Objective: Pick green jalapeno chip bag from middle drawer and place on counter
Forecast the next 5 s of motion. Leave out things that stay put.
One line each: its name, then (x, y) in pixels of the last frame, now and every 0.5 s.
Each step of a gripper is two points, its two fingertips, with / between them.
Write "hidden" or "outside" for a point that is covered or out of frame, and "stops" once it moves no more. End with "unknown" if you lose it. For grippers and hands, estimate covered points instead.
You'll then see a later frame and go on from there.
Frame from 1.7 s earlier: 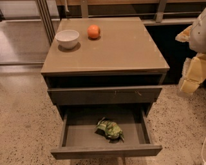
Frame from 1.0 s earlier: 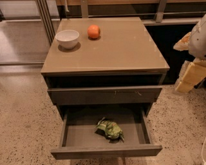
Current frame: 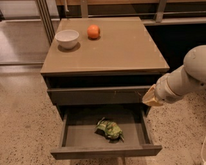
robot gripper with yellow fingers: (143, 100)/(143, 102) (139, 105)/(140, 107) (136, 110)/(136, 112) (130, 116)/(131, 118) (122, 123)/(123, 125) (116, 128)/(117, 131) (117, 130)/(118, 133) (118, 132)/(119, 135) (120, 129)/(118, 138) (121, 125)/(118, 141) (121, 120)/(117, 141)

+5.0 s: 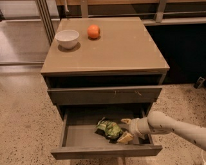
green jalapeno chip bag: (110, 129) (109, 128) (109, 126) (109, 125) (107, 124) (104, 122) (103, 124) (102, 126) (100, 121) (98, 117) (97, 116)
robot gripper with yellow fingers: (121, 120)/(117, 141) (120, 121)/(117, 137) (118, 123)/(116, 133) (117, 124)/(116, 129) (115, 123)/(115, 126) (112, 119)/(112, 122) (110, 120)/(111, 123) (110, 121)/(111, 124) (109, 115)/(109, 119) (108, 110)/(109, 114) (108, 109)/(108, 113)

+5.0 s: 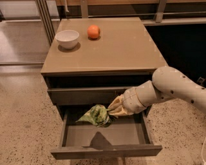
green jalapeno chip bag: (97, 116) (101, 104) (105, 91) (108, 82) (109, 73) (112, 55) (115, 47) (117, 45) (114, 46) (112, 48) (112, 52)
robot gripper with yellow fingers: (108, 109)/(108, 113) (112, 96)/(112, 100) (116, 83)/(116, 87) (119, 73)/(119, 77) (117, 60)/(118, 64) (121, 42)/(122, 47) (125, 35)/(125, 40) (126, 35)/(126, 39) (124, 36)/(124, 41) (123, 39)/(122, 43) (122, 44)/(122, 48)

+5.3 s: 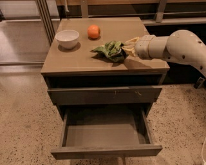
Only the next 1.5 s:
robot gripper with yellow fingers: (122, 44)/(122, 48) (122, 44)/(122, 48) (130, 37)/(119, 56) (138, 29)/(117, 64)

